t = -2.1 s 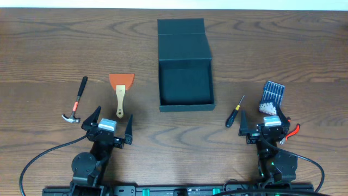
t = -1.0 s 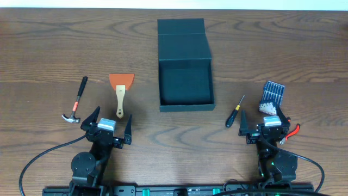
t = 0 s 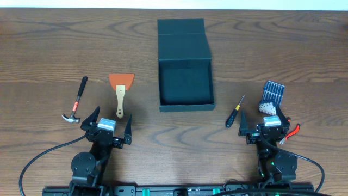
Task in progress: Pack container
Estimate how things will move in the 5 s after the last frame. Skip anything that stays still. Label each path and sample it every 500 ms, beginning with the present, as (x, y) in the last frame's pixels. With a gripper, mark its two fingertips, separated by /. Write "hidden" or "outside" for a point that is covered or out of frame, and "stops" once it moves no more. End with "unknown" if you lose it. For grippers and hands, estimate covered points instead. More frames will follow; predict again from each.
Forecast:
robot's left gripper: (101, 108)/(130, 116) (102, 115)/(129, 120) (97, 116)/(126, 116) stops
robot's right gripper: (242, 111)/(273, 107) (242, 111)/(271, 110) (250, 109)/(282, 112) (251, 100)/(281, 113) (227, 105)/(252, 120) (221, 99)/(245, 113) (224, 95)/(246, 109) (222, 101)/(244, 115) (223, 107)/(244, 121) (228, 108)/(247, 124) (228, 111)/(248, 126)

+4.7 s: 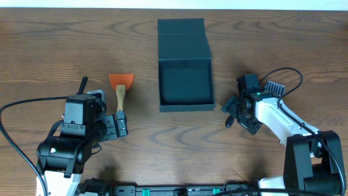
black and yellow screwdriver: (234, 112) (236, 113) (239, 114) (240, 115) (240, 115) (240, 113) (223, 100) (202, 84) hidden (183, 94) (181, 101)
robot's right gripper: (228, 111)/(247, 127) (231, 112)/(247, 126) (236, 116)/(244, 122) (238, 117)/(239, 118) (238, 117)/(239, 117) (238, 115)/(239, 115) (239, 101)/(239, 101) (209, 84)/(209, 84) (189, 85)/(189, 85) (187, 96)/(187, 95) (185, 103)/(189, 91)

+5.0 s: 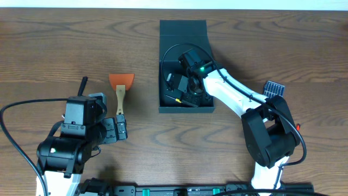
blue precision screwdriver set: (272, 98) (272, 98) (272, 98) (272, 98) (272, 98) (272, 98) (272, 98) (270, 98) (269, 98) (269, 98) (234, 91)
robot's right gripper: (185, 103)/(189, 91) (200, 63)/(218, 52) (282, 62)/(313, 76) (260, 91)/(284, 103) (257, 90)/(281, 99) (259, 89)/(283, 98) (256, 93)/(279, 102) (258, 94)/(276, 99) (261, 95)/(274, 99) (260, 96)/(273, 100) (252, 83)/(266, 85)

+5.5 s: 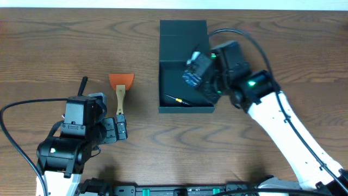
blue precision screwdriver set: (200, 84) (194, 88) (188, 92) stops
robot's right gripper: (194, 87)/(203, 74) (183, 95)/(188, 82) (182, 100)/(185, 88) (179, 100)/(185, 83) (178, 77)/(191, 53) (291, 70)/(324, 86) (283, 100)/(308, 119) (268, 106)/(291, 122) (268, 111)/(290, 126) (270, 110)/(292, 125) (267, 113)/(288, 127)

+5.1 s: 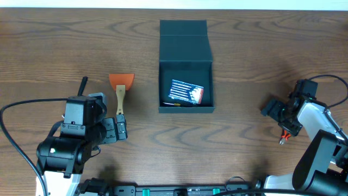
red-handled pliers: (289, 131) (289, 131) (287, 130) (283, 130) (282, 130) (274, 121) hidden hidden (186, 94) stops
robot's left gripper: (96, 121)/(125, 120) (96, 121)/(125, 120) (96, 121)/(125, 120) (96, 121)/(125, 120) (96, 121)/(125, 120) (96, 121)/(125, 120) (96, 121)/(125, 120) (96, 121)/(125, 120) (96, 121)/(125, 120) (96, 121)/(125, 120) (96, 104)/(127, 102)
robot's right gripper: (266, 112)/(286, 127) (265, 113)/(286, 127) (273, 117)/(285, 125) (278, 120)/(280, 121) (279, 120)/(279, 120) (269, 110)/(269, 110) (222, 76)/(222, 76) (185, 83)/(185, 83) (177, 98)/(177, 97) (176, 104)/(180, 93) (209, 45)/(235, 34)

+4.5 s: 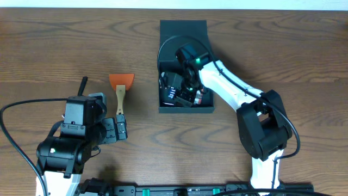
orange scraper with wooden handle: (121, 93) (121, 93) (121, 93) (121, 93) (121, 93) (121, 93) (121, 93) (117, 93) (116, 94) (116, 98) (138, 73)
robot's left gripper: (96, 121)/(125, 120) (96, 104)/(127, 102) (108, 93)/(134, 96) (108, 89)/(133, 92) (103, 92)/(127, 93) (104, 99)/(128, 101) (106, 101)/(126, 102) (113, 103)/(118, 104) (115, 103)/(116, 103) (114, 109)/(116, 109) (130, 81)/(131, 81)
robot's right gripper: (176, 104)/(180, 93) (209, 45)/(235, 34) (268, 46)/(299, 51) (250, 78)/(276, 83) (247, 86)/(272, 91) stops

